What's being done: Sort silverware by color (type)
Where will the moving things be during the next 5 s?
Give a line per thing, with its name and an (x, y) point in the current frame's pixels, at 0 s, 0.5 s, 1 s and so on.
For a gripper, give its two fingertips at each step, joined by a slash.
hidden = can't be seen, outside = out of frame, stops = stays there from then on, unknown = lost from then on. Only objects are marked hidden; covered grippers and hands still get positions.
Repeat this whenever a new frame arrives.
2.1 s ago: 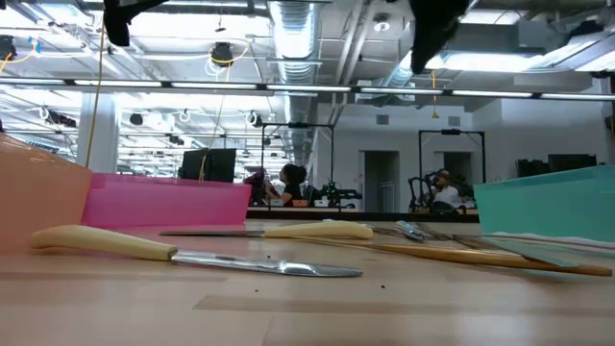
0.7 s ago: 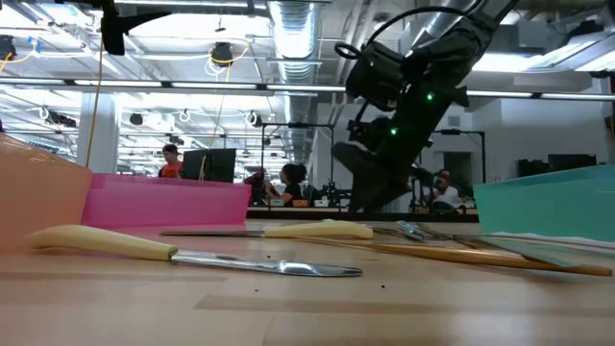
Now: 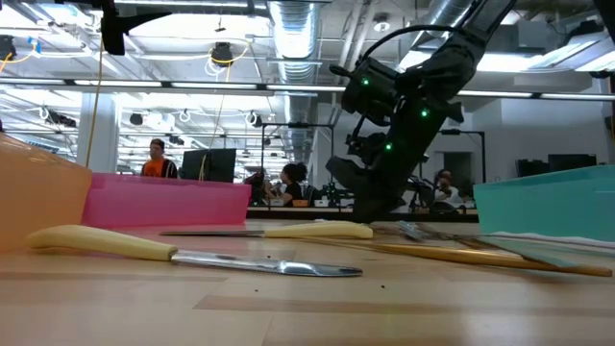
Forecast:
robot's right gripper: (353, 233)/(360, 234) (349, 227)/(350, 227) (337, 196)/(337, 196) (358, 218)/(367, 219) (351, 216)/(363, 216) (352, 217)/(362, 216) (367, 227)/(376, 224) (368, 233)/(378, 231) (376, 232)/(377, 232) (365, 211)/(368, 210) (351, 226)/(361, 222)

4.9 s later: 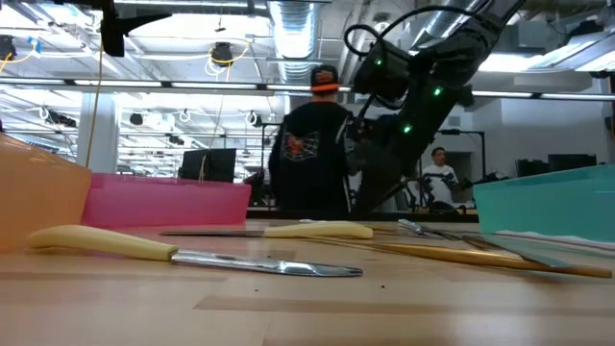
wooden chopstick: (387, 231) (387, 231) (387, 231) (387, 231) (387, 231) (387, 231) (387, 231) (387, 231) (382, 229) (364, 201) (344, 152)
silver metal fork: (422, 230) (422, 230) (420, 228) (414, 227) (412, 228) (412, 228) (412, 228) (412, 228) (412, 228) (411, 227) (406, 228)
robot's right gripper: (353, 218)/(362, 217) (348, 246)/(356, 241) (351, 241)/(353, 241) (335, 184)/(335, 184) (331, 172)/(336, 173) (336, 182)/(348, 184) (325, 212)/(336, 212) (330, 240)/(343, 239) (343, 247)/(345, 247) (330, 203)/(332, 203) (299, 135)/(301, 137)

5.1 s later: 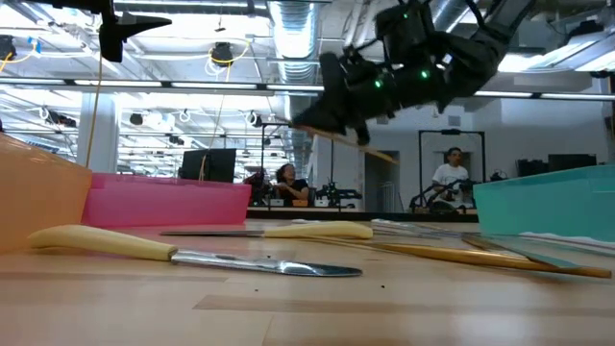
wooden chopstick: (341, 141) (312, 110) (267, 89) (226, 113) (206, 148) (210, 169) (209, 179) (194, 210) hidden hidden hidden
robot's left gripper: (171, 20)/outside (171, 20)/outside (170, 21)/outside (171, 19)/outside (171, 18)/outside (171, 20)/outside (170, 22)/outside (170, 23)/outside (170, 27)/outside (169, 38)/(172, 7) (170, 35)/(172, 4)
robot's right gripper: (290, 122)/(291, 123) (269, 87)/(270, 89) (246, 71)/(247, 72) (189, 85)/(190, 87) (164, 135)/(165, 136) (174, 159)/(175, 160) (179, 173)/(182, 175) (175, 169)/(185, 174) (213, 116)/(221, 122) (318, 57)/(323, 66) (402, 0)/(403, 12)

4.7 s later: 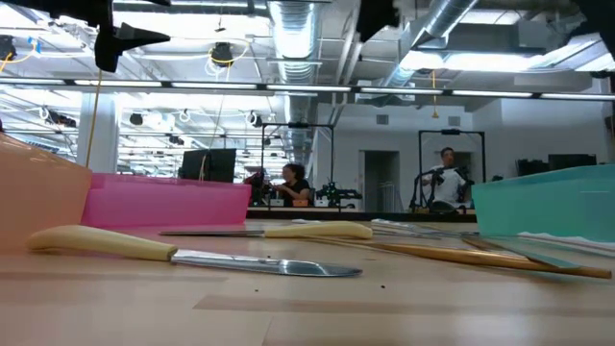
cream-handled knife: (284, 229) (284, 229) (284, 229) (284, 229) (284, 229) (286, 229) (290, 228) (293, 227) (290, 217) (279, 184) (288, 154)
robot's left gripper: (170, 37)/(172, 6) (170, 35)/(172, 3) (171, 34)/(172, 2) (169, 36)/(172, 6) (169, 37)/(172, 7) (169, 37)/(172, 7) (169, 38)/(172, 9) (169, 38)/(172, 8) (169, 38)/(172, 8) (171, 18)/outside outside
robot's right gripper: (358, 34)/(362, 44) (426, 3)/(428, 16) (334, 74)/(338, 85) (303, 180)/(306, 181) (298, 224)/(300, 222) (324, 244)/(326, 243) (327, 246)/(329, 245) (316, 232)/(320, 233) (308, 221)/(312, 223) (301, 184)/(305, 188) (307, 159)/(311, 163)

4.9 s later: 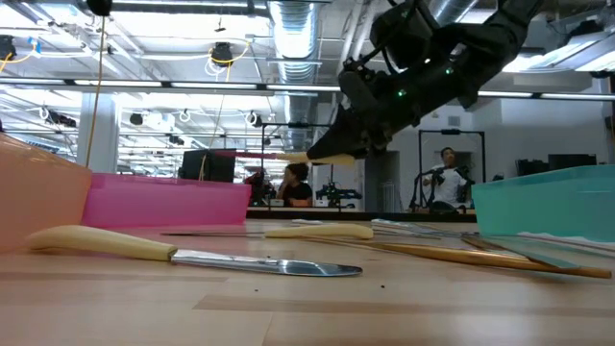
cream-handled knife: (288, 157) (285, 142) (282, 127) (281, 119) (283, 120) (298, 120) (359, 114) (420, 108) (468, 110) (498, 121) (527, 133)
robot's left gripper: outside outside outside outside outside outside (97, 27)/outside (101, 37)/(105, 9) stops
robot's right gripper: (307, 159)/(311, 163) (301, 145)/(305, 150) (291, 124)/(296, 130) (289, 119)/(294, 125) (291, 121)/(296, 127) (296, 122)/(302, 128) (356, 108)/(363, 112) (431, 89)/(439, 92) (464, 97)/(473, 100) (490, 97)/(499, 102) (530, 123)/(542, 126)

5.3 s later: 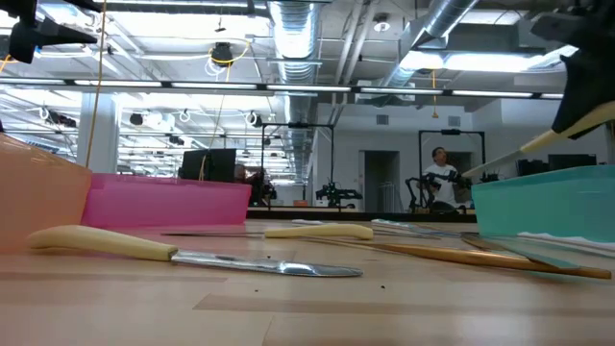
cream-handled knife: (545, 140) (564, 127) (592, 168) hidden hidden hidden hidden hidden hidden hidden hidden
robot's left gripper: (99, 41)/(105, 15) (99, 41)/(105, 15) (99, 42)/(105, 15) (98, 42)/(105, 17) (97, 44)/(105, 19) (97, 44)/(105, 19) (98, 44)/(105, 19) (97, 46)/(105, 21) (95, 52)/(104, 28) stops
robot's right gripper: (552, 127)/(565, 130) (583, 104)/(595, 106) outside outside outside outside (539, 63)/(557, 73) outside (312, 48)/(323, 61) (323, 130)/(337, 134) (297, 199)/(310, 196)

